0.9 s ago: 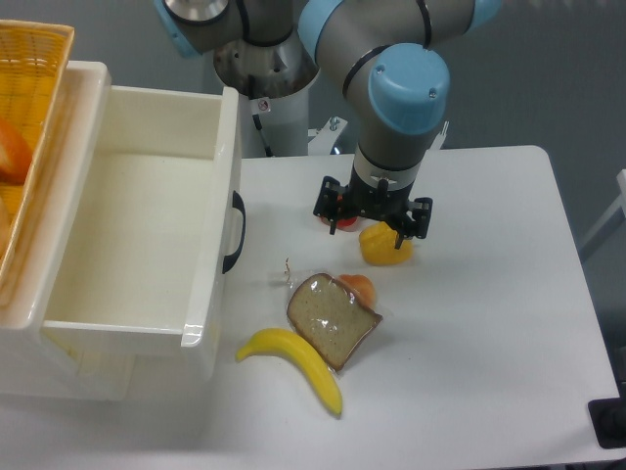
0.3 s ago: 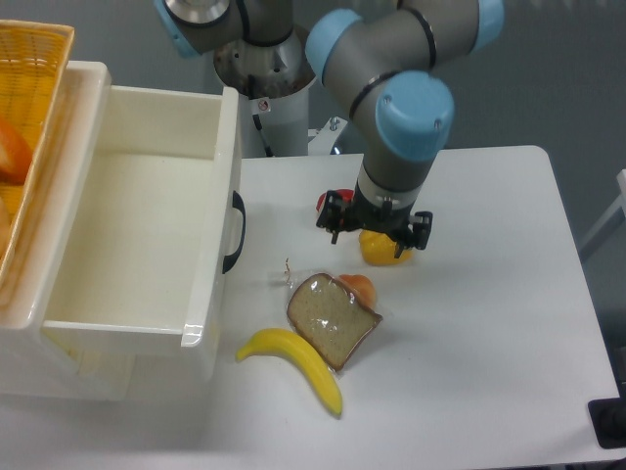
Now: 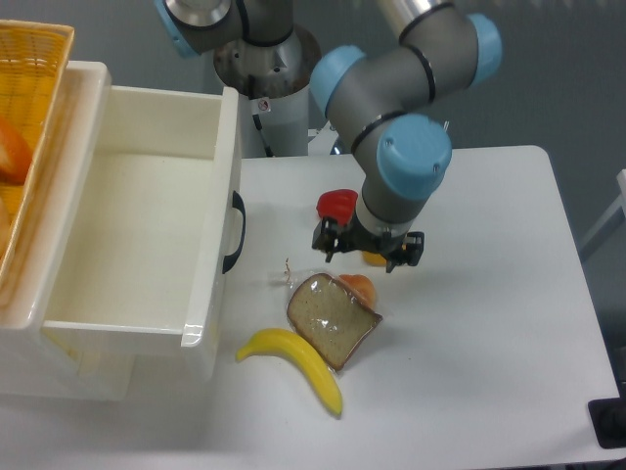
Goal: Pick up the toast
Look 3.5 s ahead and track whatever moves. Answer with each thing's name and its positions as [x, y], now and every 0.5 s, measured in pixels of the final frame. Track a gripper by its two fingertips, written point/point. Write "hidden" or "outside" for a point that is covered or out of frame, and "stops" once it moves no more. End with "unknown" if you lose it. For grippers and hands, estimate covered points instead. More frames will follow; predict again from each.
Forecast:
gripper: [384, 266]/[328, 256] [388, 276]/[336, 275] [403, 291]/[355, 297] [398, 305]/[351, 311] [388, 308]/[342, 313] [380, 312]/[342, 315] [371, 314]/[347, 316] [353, 312]/[346, 312]

